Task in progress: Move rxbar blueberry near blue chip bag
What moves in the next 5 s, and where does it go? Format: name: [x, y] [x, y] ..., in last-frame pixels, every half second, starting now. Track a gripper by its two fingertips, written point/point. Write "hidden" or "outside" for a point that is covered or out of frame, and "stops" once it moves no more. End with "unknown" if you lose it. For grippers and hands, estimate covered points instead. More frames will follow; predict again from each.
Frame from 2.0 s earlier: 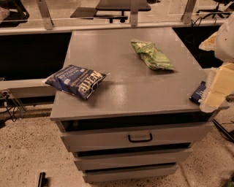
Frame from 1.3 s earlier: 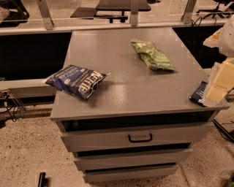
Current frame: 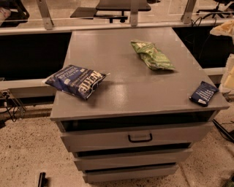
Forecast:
robot gripper with yellow fingers: [211, 33]/[221, 90] [209, 39]/[224, 95] [204, 42]/[230, 97] [198, 45]/[233, 96] [197, 46]/[233, 95] [195, 56]/[233, 97] [195, 72]/[229, 99] [193, 80]/[224, 101] [191, 84]/[220, 103] [192, 88]/[216, 103] [195, 91]/[211, 102]

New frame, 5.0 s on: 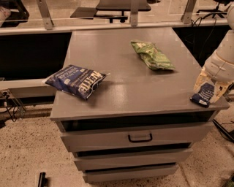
small dark blue RXBAR blueberry bar: [204, 95] [204, 95] [203, 95] [203, 92] [204, 87] [200, 80] [188, 75] [167, 73] [150, 71] [134, 70] [119, 69]
robot gripper with yellow fingers: [195, 91]/[211, 102] [194, 91]/[211, 102] [194, 91]/[211, 102] [194, 88]/[210, 99] [195, 82]/[211, 93] [191, 75]/[206, 86] [180, 69]/[196, 80] [160, 67]/[175, 78] [143, 66]/[158, 77] [127, 66]/[142, 76] [112, 65]/[127, 75]

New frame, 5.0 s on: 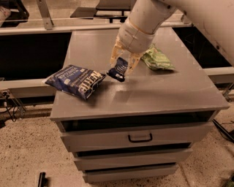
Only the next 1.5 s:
small dark blue RXBAR blueberry bar: [119, 69] [117, 78] [115, 87] [114, 93]
robot gripper with yellow fingers: [112, 65]/[127, 75] [102, 59]/[131, 77] [91, 52]/[136, 79] [85, 48]/[139, 81]

